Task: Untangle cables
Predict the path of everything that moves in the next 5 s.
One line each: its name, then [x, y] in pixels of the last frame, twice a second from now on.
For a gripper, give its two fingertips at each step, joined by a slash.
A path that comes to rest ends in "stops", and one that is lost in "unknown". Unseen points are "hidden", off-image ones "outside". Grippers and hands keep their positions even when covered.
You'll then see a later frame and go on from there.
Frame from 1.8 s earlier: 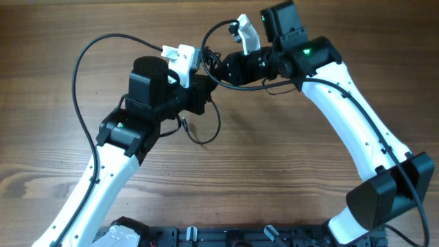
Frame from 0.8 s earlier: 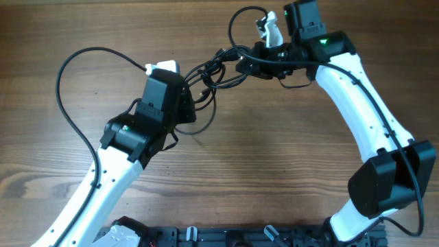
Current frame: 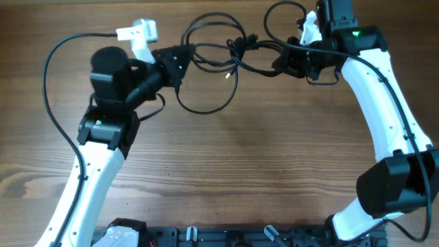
black cable: [219, 58] [264, 79] [246, 83] [228, 91] [227, 93] [229, 94] [231, 98] [232, 94] [215, 89] [200, 103] [209, 106]
black cable: [214, 72] [254, 92] [238, 100] [222, 111] [223, 113] [228, 115] [231, 120] [229, 115] [212, 108] [196, 124] [206, 118]
thin black cable: [230, 55] [268, 81] [248, 91] [232, 101] [231, 104] [232, 106] [233, 109] [232, 106] [218, 99] [202, 111] [214, 104]
robot's left gripper: [188, 44]/[188, 44] [149, 13]/[149, 13] [196, 58]/[199, 57] [196, 77]/[211, 76] [220, 86]/[225, 86] [227, 80]/[236, 80] [228, 82]/[230, 82] [213, 81]/[215, 80] [191, 74]/[193, 74] [174, 92]/[181, 91] [174, 110]/[204, 104]
robot's right gripper: [277, 66]/[278, 66] [302, 70]/[303, 71] [265, 70]/[266, 70] [246, 79]/[246, 79] [238, 75]/[239, 75] [228, 75]/[228, 75] [226, 64]/[227, 65] [267, 82]/[268, 82] [247, 73]/[248, 73] [242, 78]/[246, 78] [256, 77]/[267, 78]

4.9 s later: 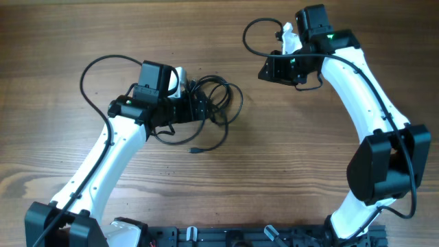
black cable: [209, 106] [209, 106] [209, 106] [214, 105] [216, 105] [215, 106] [214, 98] [213, 91] [217, 92] [217, 97] [214, 100]
black cable: [206, 118] [206, 118] [206, 118] [209, 116] [211, 116] [210, 117] [211, 110] [213, 103] [214, 105] [217, 111] [216, 114]
thin black cable: [214, 104] [214, 104] [214, 104] [218, 103] [220, 103] [219, 103] [214, 99] [210, 95] [213, 96] [214, 102] [212, 105]
robot's left gripper: [182, 112]/[211, 107] [177, 106]/[191, 98] [184, 103]/[191, 95] [193, 108]/[198, 102] [202, 112]/[210, 103] [194, 105]/[201, 98] [197, 99]/[197, 99] [205, 71]/[205, 71] [206, 75]/[206, 75] [209, 80]/[209, 80] [209, 72]/[209, 72]
robot's right gripper: [260, 76]/[269, 78] [251, 78]/[263, 78] [251, 78]/[264, 79] [252, 78]/[265, 79] [252, 79]/[265, 79] [252, 79]/[266, 80] [248, 81]/[260, 81] [224, 73]/[235, 70] [250, 66]/[253, 67] [230, 69]/[232, 69] [210, 79]/[211, 79]

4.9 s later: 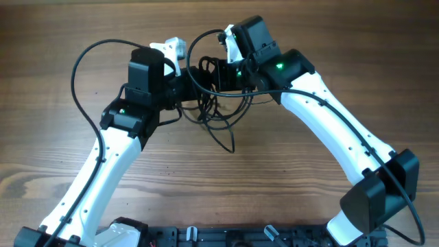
black cable: [216, 101] [207, 95] [197, 89] [195, 88] [195, 90] [195, 91] [191, 90] [186, 92] [189, 104] [205, 111] [219, 97]
black cable: [218, 115] [208, 110] [199, 104] [197, 103] [196, 104] [195, 105] [191, 106] [185, 109] [187, 120] [201, 127] [218, 117]
thin black cable: [214, 106] [206, 100] [198, 94] [196, 93] [195, 94] [194, 95] [191, 95] [187, 97] [189, 109] [205, 116] [226, 102]
robot's left gripper: [209, 74]/[209, 74] [189, 69]/[189, 69] [168, 83]/[168, 83] [168, 84]/[168, 84] [176, 92]/[176, 92] [181, 88]/[181, 87] [181, 87]/[181, 87] [181, 87]/[181, 87] [181, 90]/[181, 89] [162, 104]/[162, 104] [162, 104]/[162, 104]
robot's right gripper: [210, 80]/[212, 79] [206, 81]/[220, 79] [192, 102]/[202, 103] [187, 110]/[202, 115] [209, 82]/[223, 88] [208, 94]/[223, 99] [204, 98]/[219, 101] [200, 96]/[213, 101] [200, 112]/[201, 113] [249, 112]/[250, 112] [295, 90]/[296, 90]

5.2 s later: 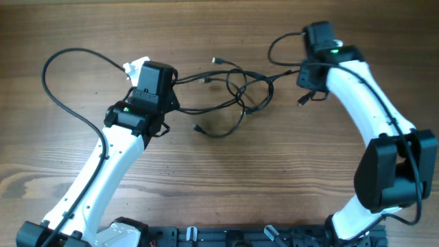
black cable: [230, 93] [240, 101] [240, 101] [240, 96] [236, 95] [229, 95] [226, 95] [226, 95] [232, 88] [230, 51] [219, 55]
black cable: [226, 104] [239, 111] [239, 111] [241, 107] [239, 108] [234, 114] [233, 115] [233, 115] [235, 116] [232, 90] [225, 96]
thin black cable: [240, 89] [247, 102] [247, 102] [246, 98] [239, 99] [227, 105] [225, 106] [225, 106] [225, 108] [219, 87] [213, 100]
robot's left gripper: [158, 93]/[158, 93] [186, 94]/[216, 101] [208, 112]/[234, 124] [208, 114]/[220, 124] [219, 78]/[219, 78] [217, 72]/[218, 72] [219, 75]/[219, 75] [219, 77]/[219, 77] [231, 57]/[231, 57] [213, 9]/[213, 9] outside
robot's right gripper: [316, 81]/[317, 81] [305, 81]/[324, 89] [303, 66]/[329, 76] [301, 67]/[326, 76] [293, 67]/[317, 74] [274, 68]/[297, 73] [269, 72]/[292, 78] [267, 73]/[289, 80] [247, 70]/[266, 73] [245, 57]/[266, 60] [234, 68]/[248, 65]

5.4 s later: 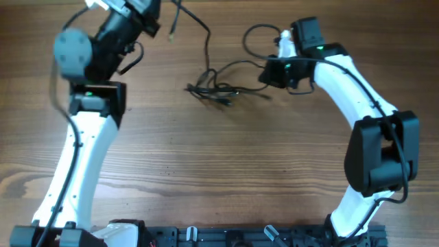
black cable: [206, 54] [202, 46] [197, 46] [185, 77] [178, 74] [177, 75] [190, 73] [230, 51] [233, 51] [232, 51] [251, 56]
black cable: [230, 85] [245, 82] [256, 85] [250, 113] [243, 118] [239, 121] [242, 117] [266, 97] [274, 93] [274, 94] [255, 93]
thin black cable: [213, 93] [225, 84] [233, 84] [226, 120] [222, 121] [219, 122] [225, 116] [251, 95] [262, 93] [261, 91] [241, 86]
robot's left gripper: outside [120, 30]/[120, 30] outside [138, 25]/[138, 25] [139, 16]/[139, 16] [115, 16]/[115, 16] [130, 67]/[157, 44] [189, 82]/[214, 78] [243, 91]/[264, 88] [243, 100]/[255, 96] [220, 102]/[220, 102]
robot's right gripper: [263, 80]/[263, 80] [309, 91]/[309, 91] [307, 91]/[307, 92] [288, 83]/[295, 85] [246, 93]/[269, 91] [195, 121]/[209, 114] [214, 90]/[215, 90] [260, 64]/[260, 64] [265, 64]/[265, 64] [262, 64]/[262, 64] [278, 77]/[278, 77]

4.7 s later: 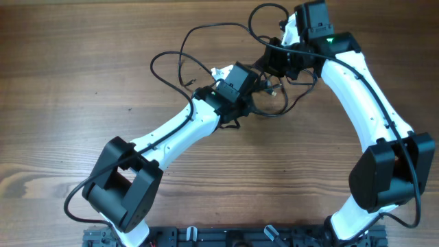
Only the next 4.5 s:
black cable: [232, 51] [264, 58] hidden [430, 80] [430, 94] [423, 64] [411, 72] [397, 62] [387, 55] [397, 55]
black cable: [273, 94] [244, 93] [238, 97] [237, 98] [237, 98] [237, 98] [237, 98] [237, 97] [231, 92] [203, 74]
thin black cable: [261, 91] [228, 82] [222, 88] [221, 89] [221, 89] [221, 89] [221, 89] [221, 89] [218, 86] [201, 76]
robot's left gripper: [242, 104]/[242, 104] [200, 101]/[200, 101] [185, 116]/[185, 116] [187, 116]/[187, 116] [188, 116]/[188, 116] [188, 116]/[189, 116] [187, 117]/[190, 116] [187, 116]/[191, 115] [197, 98]/[197, 98] [184, 54]/[184, 54]
robot's right gripper: [257, 66]/[257, 66] [299, 66]/[299, 66] outside outside outside [427, 49]/[427, 49] [420, 56]/[437, 85] outside [339, 17]/[354, 22] [257, 41]/[273, 38]

